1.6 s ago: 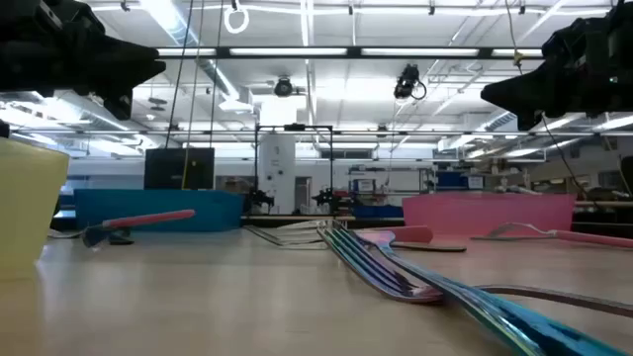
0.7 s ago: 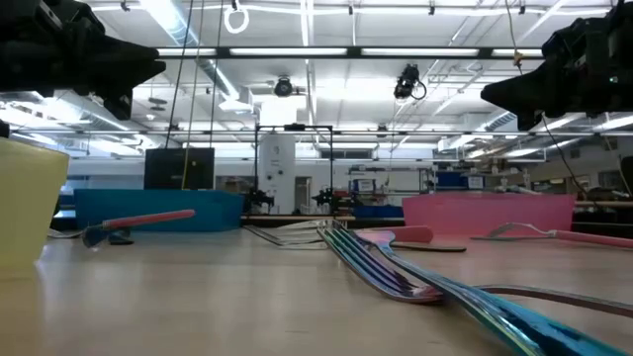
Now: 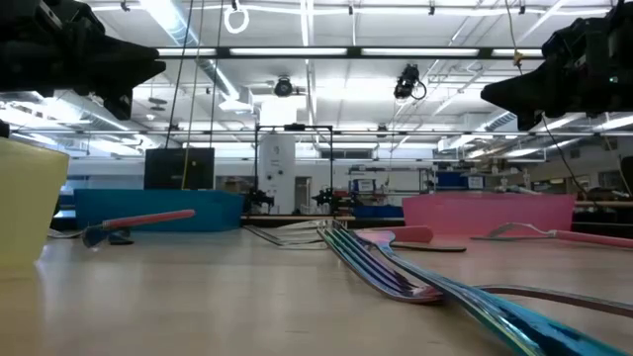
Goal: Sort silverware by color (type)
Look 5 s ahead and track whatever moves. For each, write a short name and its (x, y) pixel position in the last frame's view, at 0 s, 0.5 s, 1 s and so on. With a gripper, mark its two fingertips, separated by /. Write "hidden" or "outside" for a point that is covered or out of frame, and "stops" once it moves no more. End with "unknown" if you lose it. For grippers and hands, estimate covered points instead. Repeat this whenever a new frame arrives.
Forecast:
robot's left gripper: (164, 67)/(159, 57) (164, 67)/(159, 57) (164, 67)/(159, 57) (164, 67)/(158, 57) (164, 67)/(159, 57) (164, 67)/(159, 57) (164, 67)/(159, 57) (164, 67)/(159, 57) (164, 67)/(159, 57) (162, 42)/(156, 32) (163, 42)/(156, 32)
robot's right gripper: (484, 92)/(480, 97) (484, 92)/(480, 97) (484, 92)/(480, 97) (484, 92)/(481, 97) (484, 92)/(480, 97) (484, 92)/(480, 97) (484, 92)/(480, 97) (484, 92)/(480, 97) (480, 94)/(478, 98) (480, 92)/(478, 97) (481, 78)/(478, 85)

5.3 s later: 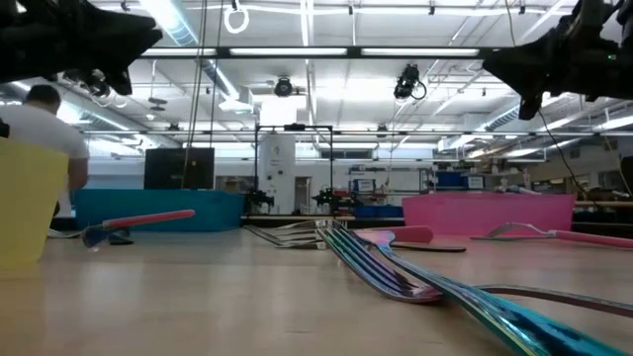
robot's left gripper: (162, 33)/(156, 23) (153, 8)/outside (156, 14)/(152, 4) (165, 39)/(161, 30) (171, 68)/(172, 61) (182, 96)/(184, 84) (184, 124)/(179, 113) (177, 146)/(168, 139) (158, 192)/(150, 189) (151, 217)/(144, 217) (151, 233)/(146, 233)
robot's right gripper: (485, 58)/(482, 66) (486, 60)/(482, 68) (488, 57)/(484, 65) (477, 76)/(474, 85) (469, 87)/(468, 97) (468, 90)/(468, 100) (467, 94)/(469, 103) (467, 104)/(469, 112) (467, 105)/(469, 112) (468, 112)/(469, 121) (467, 111)/(469, 120)

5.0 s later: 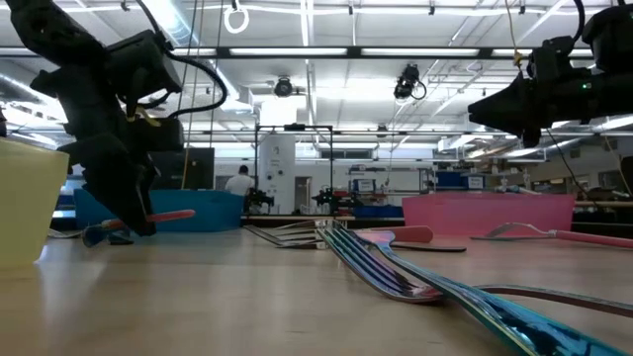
pink-handled fork: (125, 222) (138, 195) (151, 168) (190, 132) (182, 173) hidden hidden hidden hidden hidden hidden
robot's left gripper: (151, 233)/(146, 233) (150, 232)/(148, 233) (180, 175)/(177, 175) (204, 140)/(203, 141) (191, 182)/(192, 182) (191, 208)/(191, 208) (196, 206)/(198, 207) (214, 168)/(215, 167) (259, 124)/(259, 119) (261, 109)/(257, 102) (261, 109)/(256, 102)
robot's right gripper: (467, 111)/(469, 120) (467, 100)/(468, 108) (467, 102)/(468, 111) (469, 98)/(467, 109) (466, 116)/(465, 128) (465, 121)/(464, 133) (464, 117)/(463, 129) (464, 90)/(461, 103) (457, 71)/(454, 86) (420, 92)/(420, 104) (353, 113)/(360, 124)

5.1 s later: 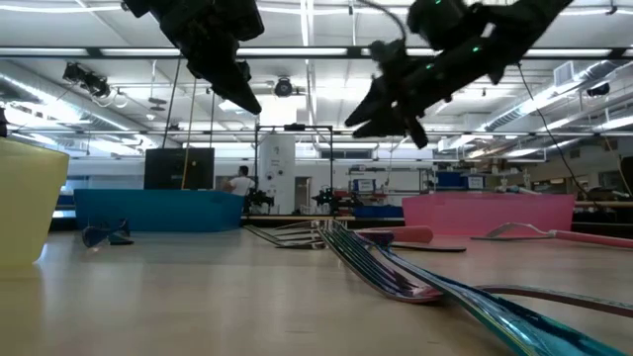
robot's right gripper: (345, 127)/(352, 138) (316, 176)/(325, 184) (333, 204)/(344, 209) (332, 204)/(344, 209) (328, 199)/(340, 203) (324, 191)/(336, 195) (312, 207)/(323, 210) (335, 221)/(347, 221) (325, 233)/(338, 233) (344, 239)/(345, 239) (343, 232)/(343, 232)

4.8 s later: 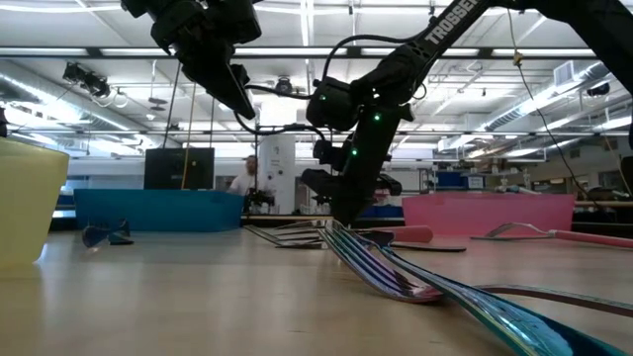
dark metal utensil: (354, 233) (354, 233) (354, 233) (354, 233) (354, 233) (354, 233) (354, 233) (357, 211) (389, 158) (450, 136) (482, 169)
robot's right gripper: (344, 239)/(344, 239) (349, 223)/(349, 223) (328, 221)/(330, 221) (325, 217)/(333, 217) (326, 221)/(335, 222) (327, 235)/(336, 235) (332, 236)/(333, 236) (325, 215)/(326, 215) (363, 152)/(364, 152) (442, 128)/(442, 128) (467, 174)/(467, 174)

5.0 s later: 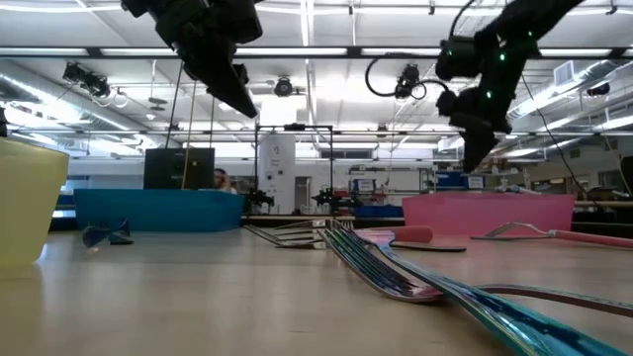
robot's left gripper: (254, 114)/(249, 108) (258, 112)/(253, 105) (258, 112)/(253, 105) (282, 88)/(279, 80) (320, 67)/(312, 57) (343, 59)/(323, 54) (355, 85)/(316, 84) (398, 146)/(357, 158) (406, 187)/(368, 204) (407, 205)/(364, 220) (406, 249)/(365, 267)
robot's right gripper: (467, 174)/(467, 174) (461, 207)/(461, 207) (466, 218)/(468, 216) (453, 176)/(456, 175) (448, 132)/(450, 133) (444, 129)/(447, 131) (441, 127)/(445, 130) (439, 125)/(444, 129) (434, 119)/(438, 123) (432, 117)/(437, 121) (431, 115)/(435, 120)

